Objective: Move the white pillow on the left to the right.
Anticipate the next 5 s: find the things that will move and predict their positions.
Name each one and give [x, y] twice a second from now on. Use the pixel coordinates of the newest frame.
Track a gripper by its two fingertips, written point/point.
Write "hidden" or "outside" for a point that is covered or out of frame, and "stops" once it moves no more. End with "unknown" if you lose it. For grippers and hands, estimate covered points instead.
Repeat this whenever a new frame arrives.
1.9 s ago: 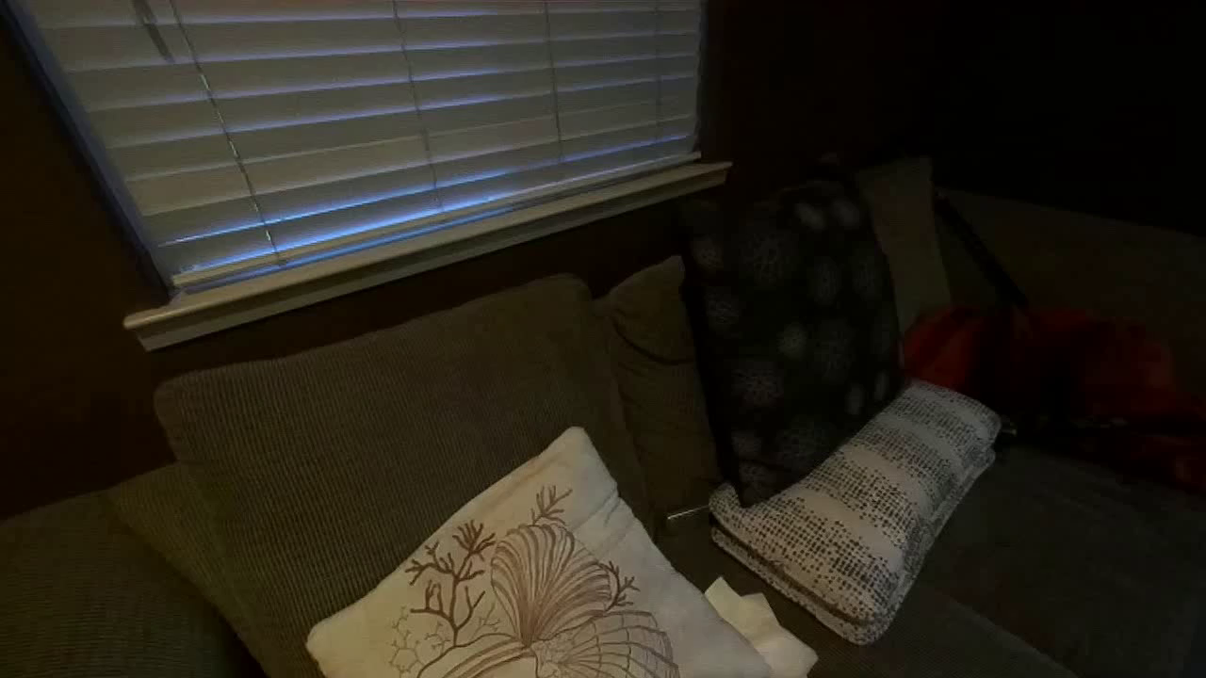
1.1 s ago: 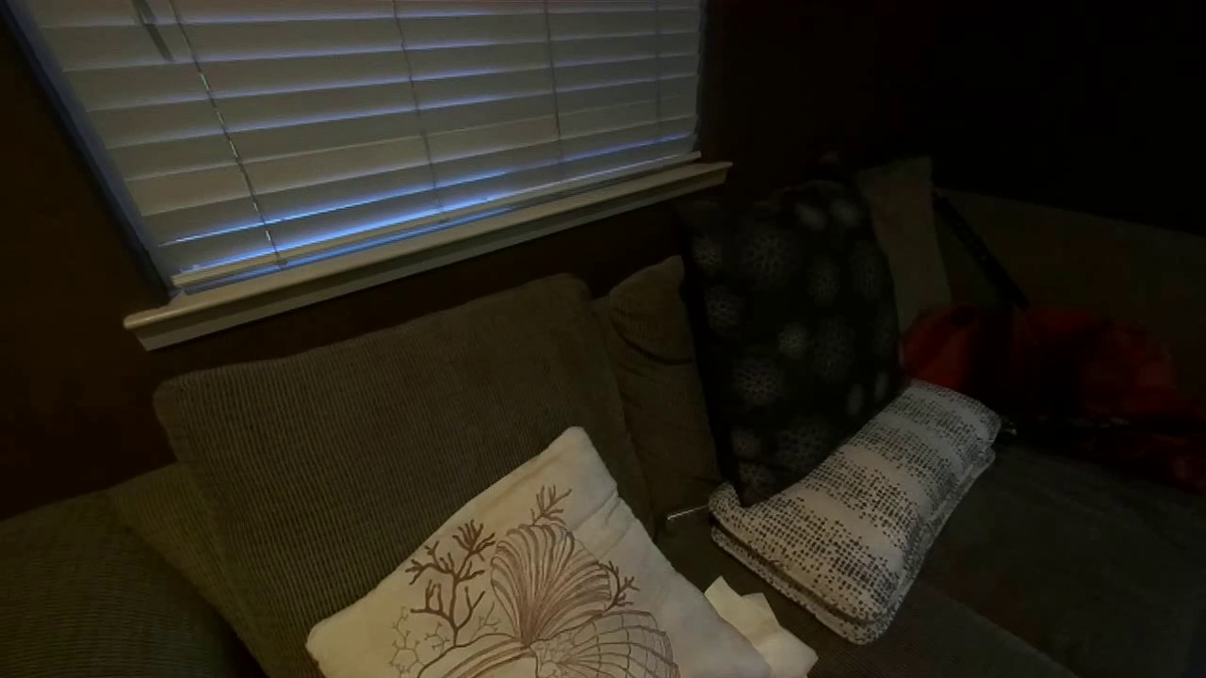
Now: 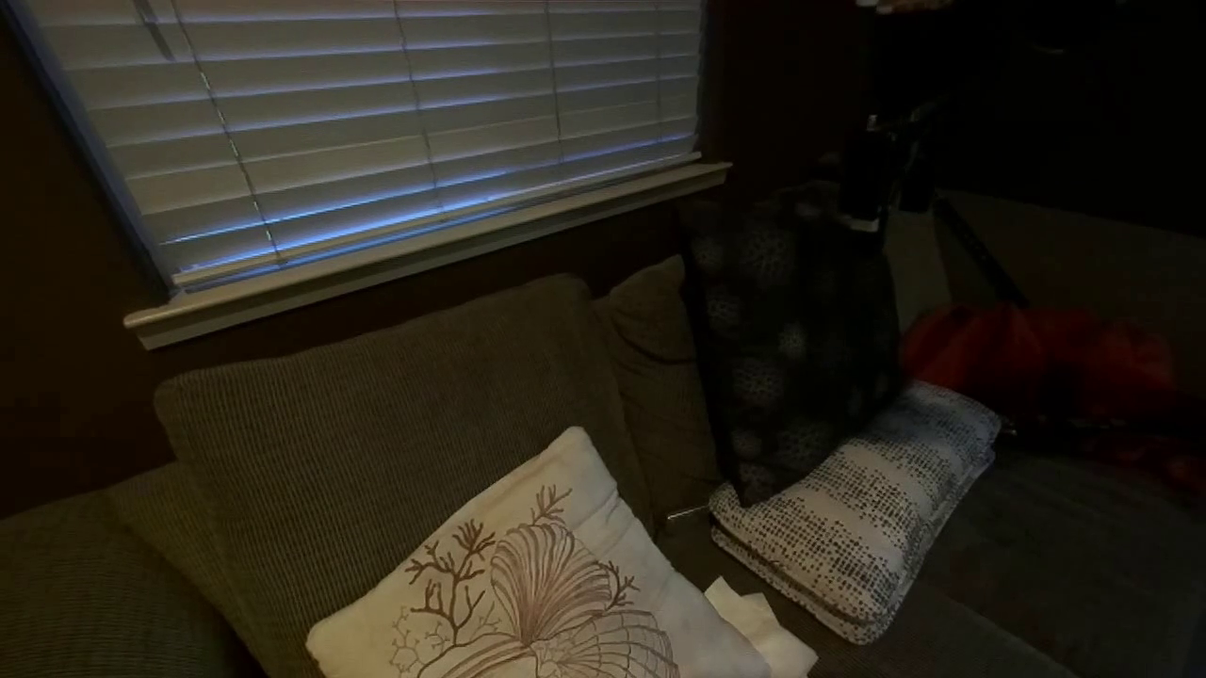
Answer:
gripper: [910, 209]/[865, 252] [899, 213]/[854, 255] [881, 225]/[838, 268] [755, 294]/[713, 338] [699, 347]/[656, 390] [698, 357]/[657, 400] [655, 402]/[610, 448] [627, 411]/[577, 447] [624, 419]/[571, 453] [619, 431]/[562, 455] [614, 442]/[554, 457]

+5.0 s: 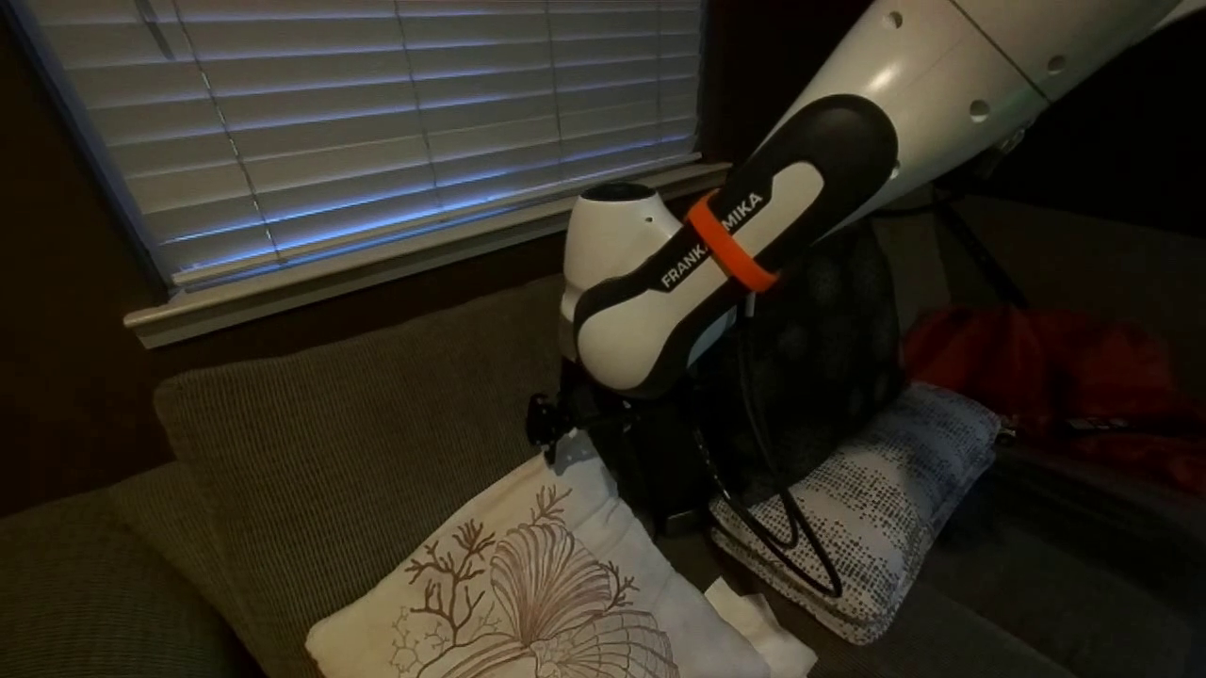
white pillow with coral and shell design: [543, 633] [543, 633] [543, 633] [543, 635] [538, 638] [533, 641] [528, 644] [521, 644] [526, 635] [551, 613] [571, 597]
gripper: [614, 442]/[554, 457] [610, 447]/[551, 461] [600, 450]/[542, 464] [586, 459]/[538, 472] [565, 478]/[548, 484] [544, 489]/[542, 490] [522, 478]/[520, 479] [519, 473]/[517, 474] [529, 464]/[526, 465] [576, 451]/[574, 452] [631, 411]/[628, 413]

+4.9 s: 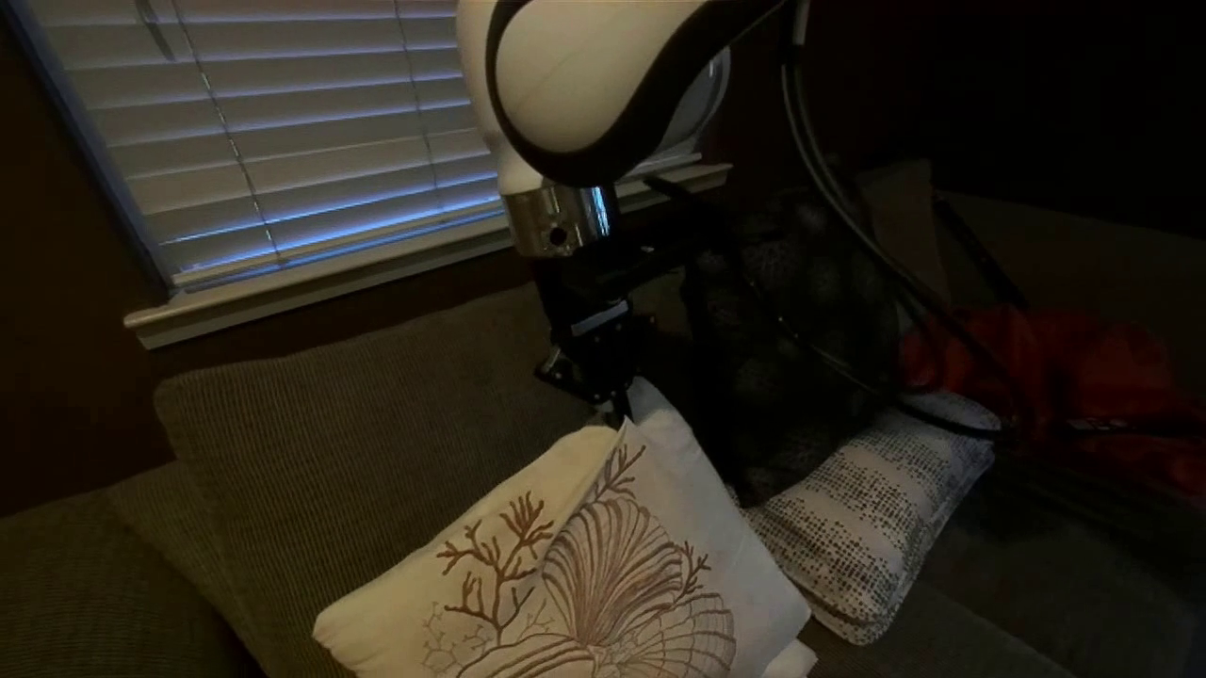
white pillow with coral and shell design: [569, 597] [574, 596] [580, 596] [589, 594] [611, 587] [634, 580] [672, 555] [754, 483] [836, 411] [872, 381] [879, 378]
gripper: [624, 421]/[622, 422] [634, 395]/[632, 397] [629, 389]/[627, 391] [630, 389]/[628, 391] [632, 375]/[630, 378] [672, 324]/[670, 327] [718, 291]/[715, 294] [821, 230]/[817, 233] [925, 147]/[922, 150] [986, 106]/[982, 109] [985, 111]/[981, 115]

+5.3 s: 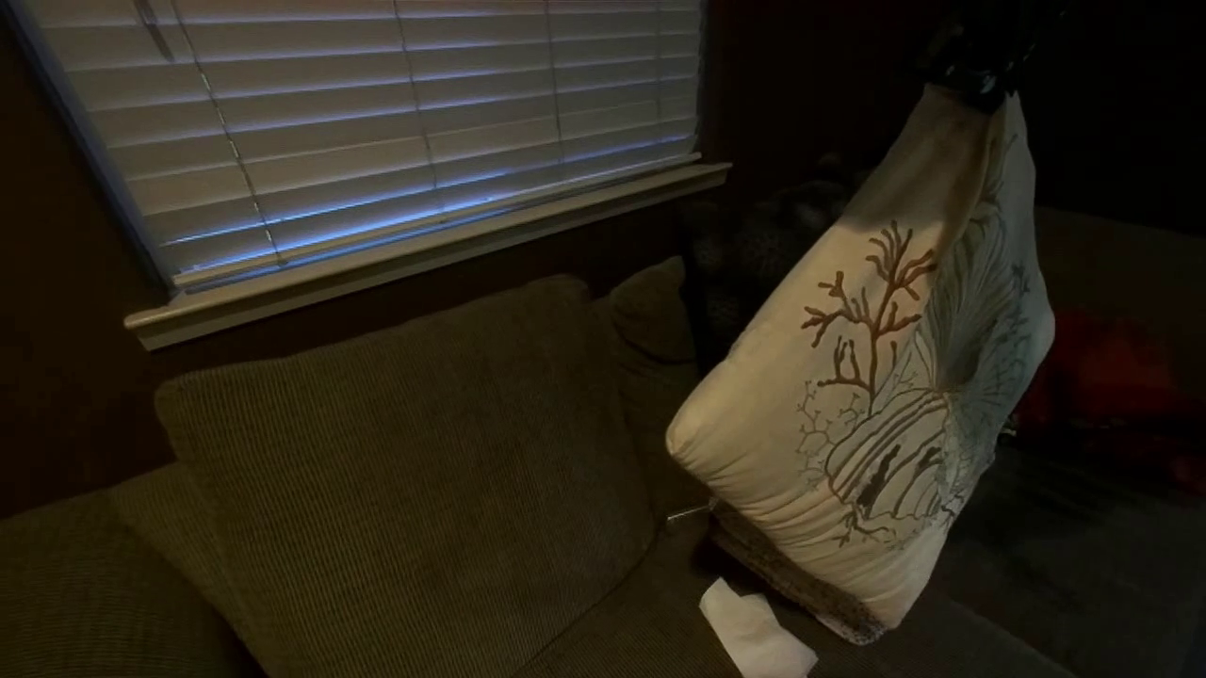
white pillow with coral and shell design: [882, 377] [880, 347] [878, 316] [874, 313] [833, 315] [843, 326] [846, 332] [846, 339] [849, 340] stops
gripper: [986, 92]/[981, 95] [979, 68]/[975, 71] [967, 71]/[963, 74] [949, 83]/[945, 85] [913, 93]/[910, 95] [920, 116]/[917, 118] [920, 142]/[917, 143] [921, 147]/[918, 148] [920, 160]/[917, 161] [930, 163]/[927, 164] [938, 161]/[935, 162]

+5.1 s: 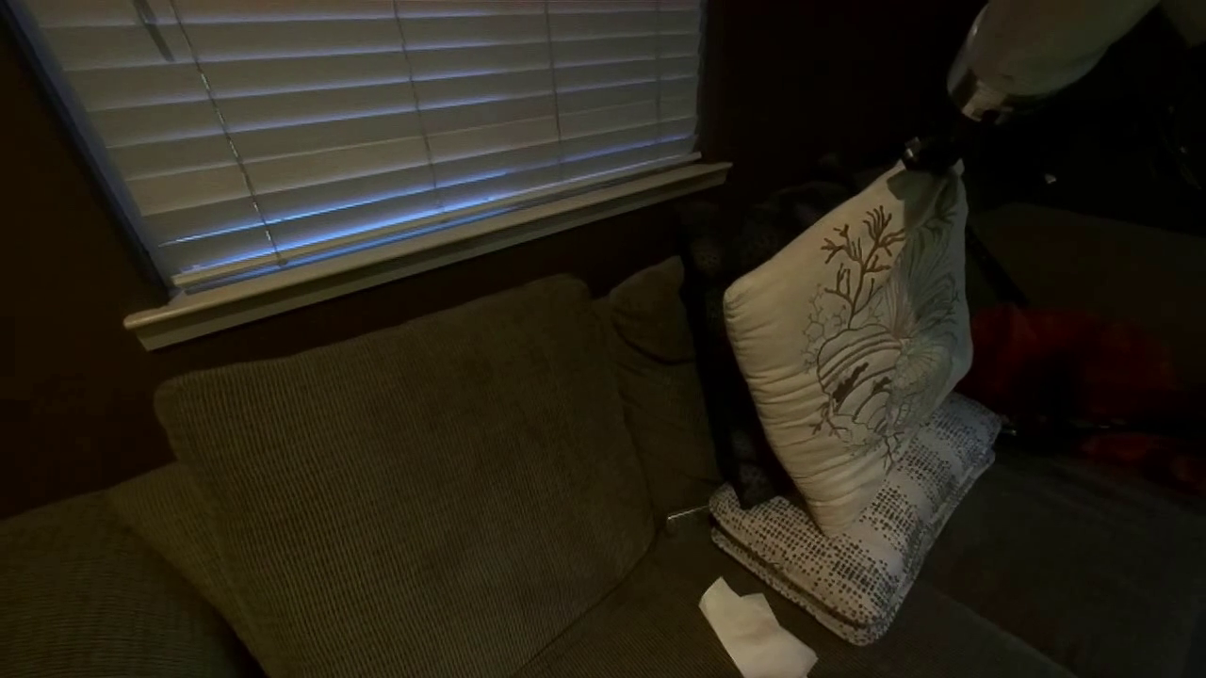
gripper: [939, 161]/[936, 162] [940, 171]/[937, 172] [940, 178]/[937, 179] [926, 185]/[924, 185] [924, 191]/[922, 191] [924, 192]/[921, 193] [937, 190]/[909, 195] [960, 185]/[896, 195] [963, 180]/[892, 190] [973, 196]/[902, 198] [984, 198]/[911, 196]

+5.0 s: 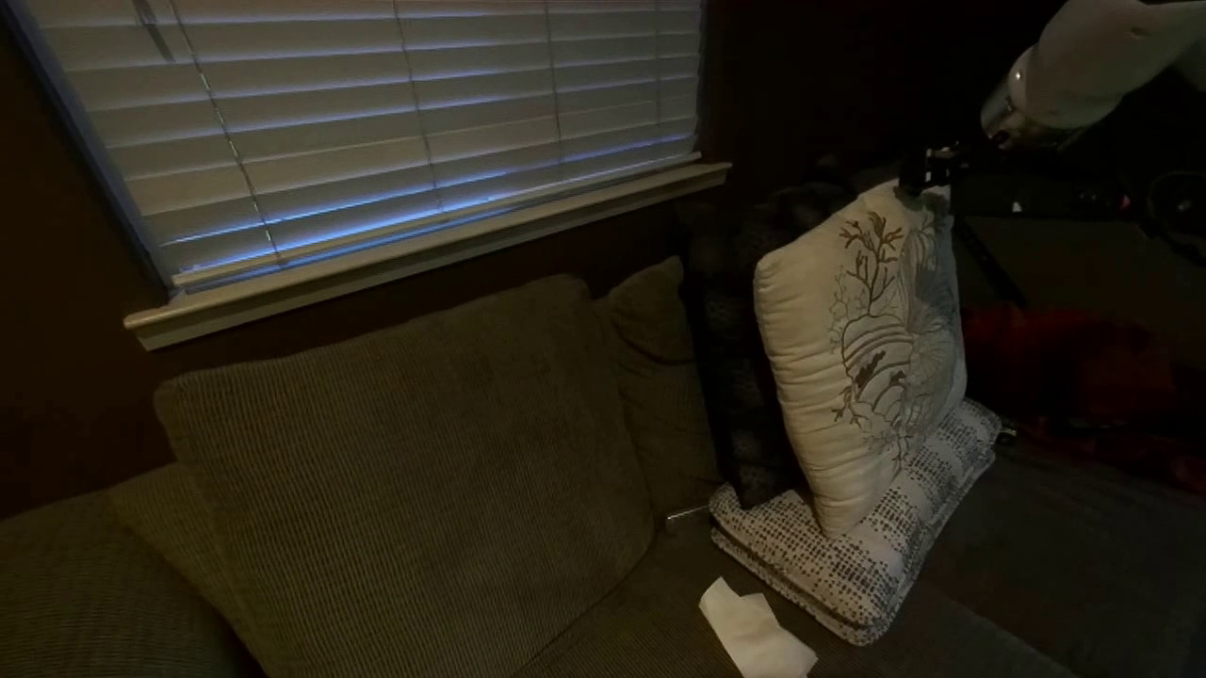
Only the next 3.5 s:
gripper: [984, 198]/[911, 196] [997, 167]/[921, 166] [995, 159]/[919, 157] [1019, 154]/[939, 149] [1097, 122]/[999, 128] [1142, 30]/[1034, 48] [1127, 21]/[1027, 31] [1133, 38]/[1037, 40]

